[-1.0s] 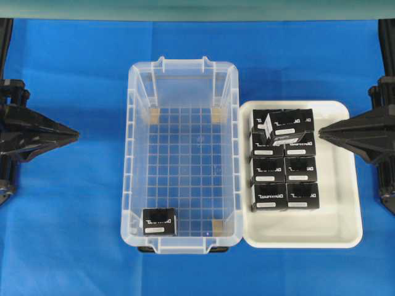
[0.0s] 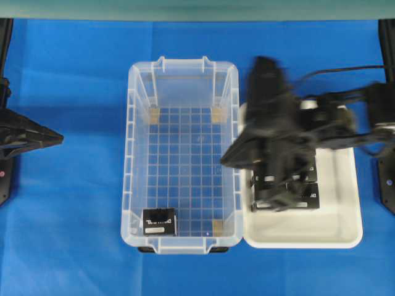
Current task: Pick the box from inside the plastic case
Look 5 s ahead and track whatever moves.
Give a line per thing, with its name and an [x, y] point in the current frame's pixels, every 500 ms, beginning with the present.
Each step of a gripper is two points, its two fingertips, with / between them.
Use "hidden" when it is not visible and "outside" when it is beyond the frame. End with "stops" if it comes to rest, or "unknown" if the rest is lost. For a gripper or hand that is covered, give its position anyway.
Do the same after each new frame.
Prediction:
small black box with white label: [159, 222] [159, 222] [159, 222] [159, 222] [159, 222] [159, 219] [161, 205] [161, 205] [162, 204] [162, 202] [164, 189]
robot's right gripper: [228, 164]/[228, 164] [188, 183]/[188, 177] [172, 213]/[169, 169] [164, 230]/[162, 194] [159, 237]/[158, 202] [157, 236]/[156, 201] [155, 212]/[156, 178] [157, 231]/[155, 194] [159, 224]/[158, 186] [158, 222]/[156, 186] [161, 210]/[160, 184]

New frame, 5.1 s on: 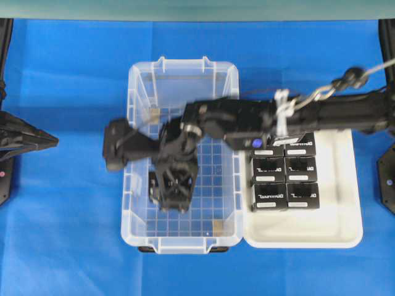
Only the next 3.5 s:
small black box with white label: [165, 186] [209, 173] [252, 160] [288, 151] [288, 157] [288, 159] stops
robot's right gripper: [160, 203]/[159, 176] [179, 149]/[175, 118] [261, 155]/[255, 123] [288, 169]/[287, 140] [285, 175]/[283, 148] [285, 176]/[283, 150] [284, 183]/[283, 145] [279, 174]/[277, 132]

